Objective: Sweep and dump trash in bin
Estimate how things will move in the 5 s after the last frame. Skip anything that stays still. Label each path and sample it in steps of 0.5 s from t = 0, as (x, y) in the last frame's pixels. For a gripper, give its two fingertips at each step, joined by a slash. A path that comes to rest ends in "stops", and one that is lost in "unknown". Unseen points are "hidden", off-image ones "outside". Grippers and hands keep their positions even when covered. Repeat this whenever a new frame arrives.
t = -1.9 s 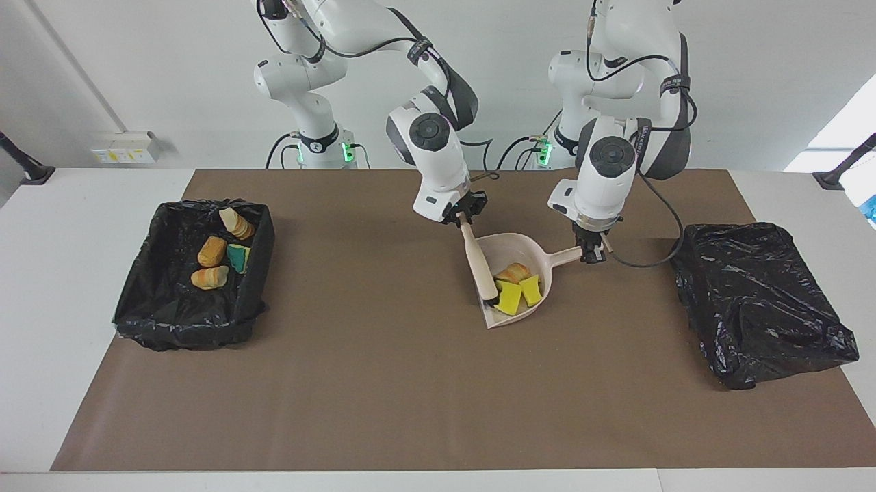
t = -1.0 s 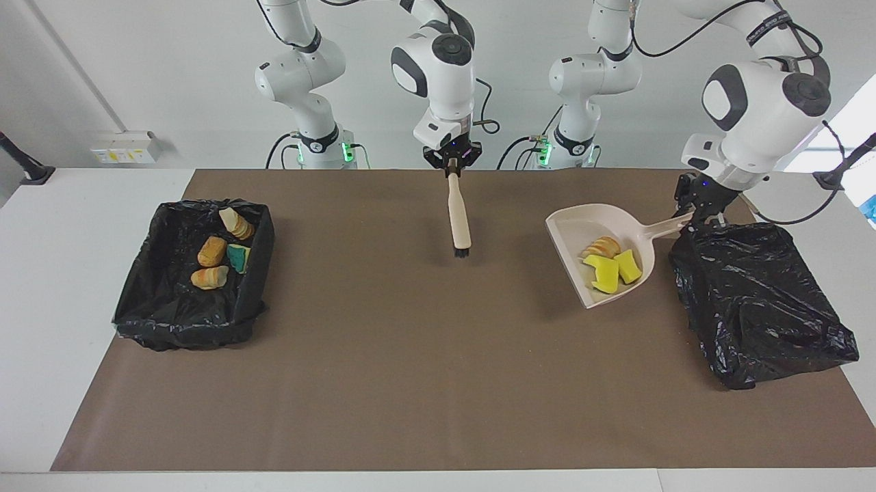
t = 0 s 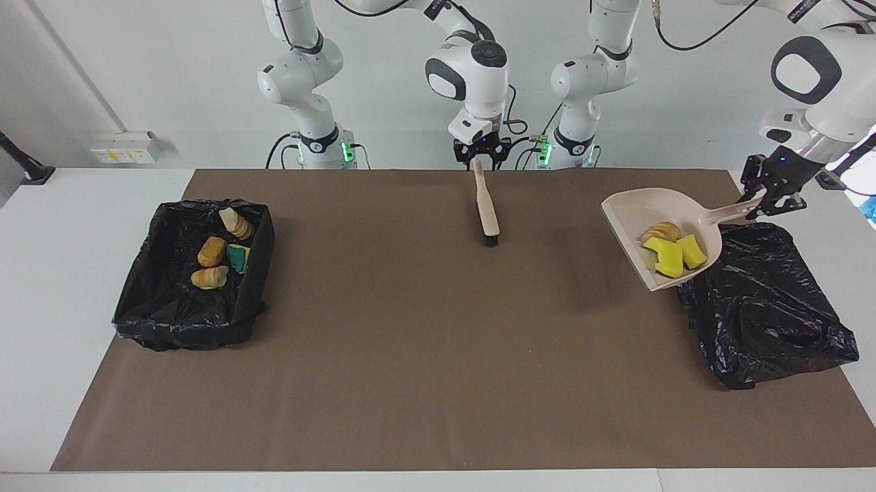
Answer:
beige dustpan: (668, 236) (731, 247) (778, 262) (805, 272) (824, 271) (841, 268) (850, 269) (857, 264) (826, 268) (760, 285) (676, 305)
small croissant: (661, 234) (724, 245) (772, 259) (791, 268) (760, 271) (731, 273) (736, 275) (734, 275) hidden hidden (734, 275)
larger yellow sponge piece: (665, 257) (731, 268) (778, 282) (796, 292) (784, 301) (769, 308) (768, 309) (768, 309) hidden hidden (768, 309)
smaller yellow sponge piece: (691, 251) (759, 262) (808, 276) (827, 285) (818, 285) (799, 286) (786, 290) (796, 314) (807, 333) stops
robot's left gripper: (744, 205)/(753, 217) (811, 214)/(823, 226) (865, 228)/outside outside outside outside outside outside outside (859, 191)/outside (705, 224)/(724, 231)
robot's right gripper: (471, 170)/(492, 170) (429, 160)/(467, 157) (354, 174)/(397, 165) (257, 192)/(305, 183) (200, 194)/(249, 191) (198, 189)/(245, 190) (197, 189)/(244, 190) (192, 189)/(239, 191) (189, 179)/(237, 180) (192, 171)/(241, 172) (199, 170)/(248, 170)

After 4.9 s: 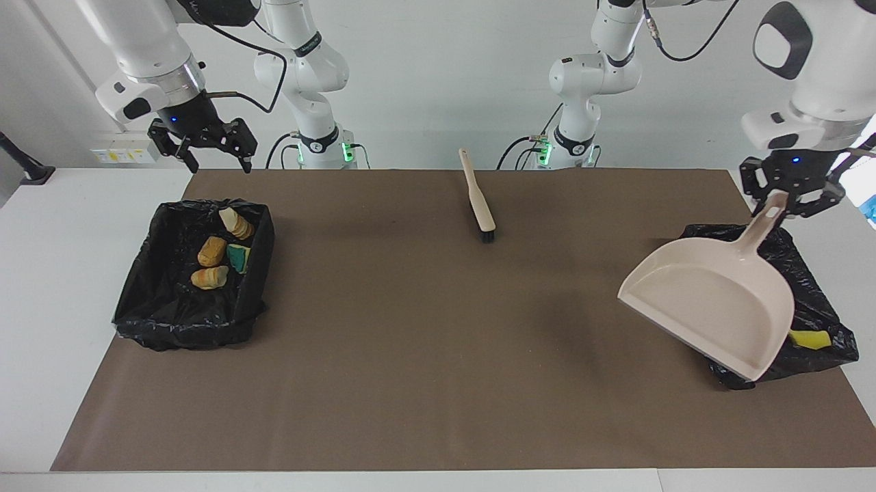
beige dustpan: (713, 297) (606, 318) (533, 329) (479, 335) stops
robot's left gripper: (758, 215)/(778, 223) (625, 231)/(642, 236) (529, 260)/(544, 263) (487, 266)/(501, 269) (483, 265)/(496, 268) (474, 263)/(487, 265) (475, 264)/(488, 266) (467, 262)/(502, 265) (527, 277)/(565, 275) (619, 256)/(660, 257) (657, 208)/(703, 209)

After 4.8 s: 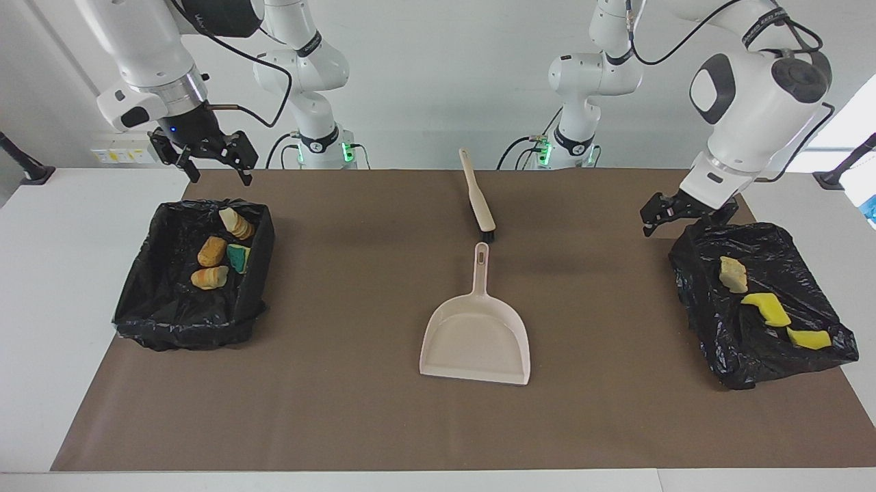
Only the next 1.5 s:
robot's left gripper: (649, 234)/(693, 235) (663, 186)/(710, 187) (668, 163)/(715, 165) (677, 157)/(724, 157)

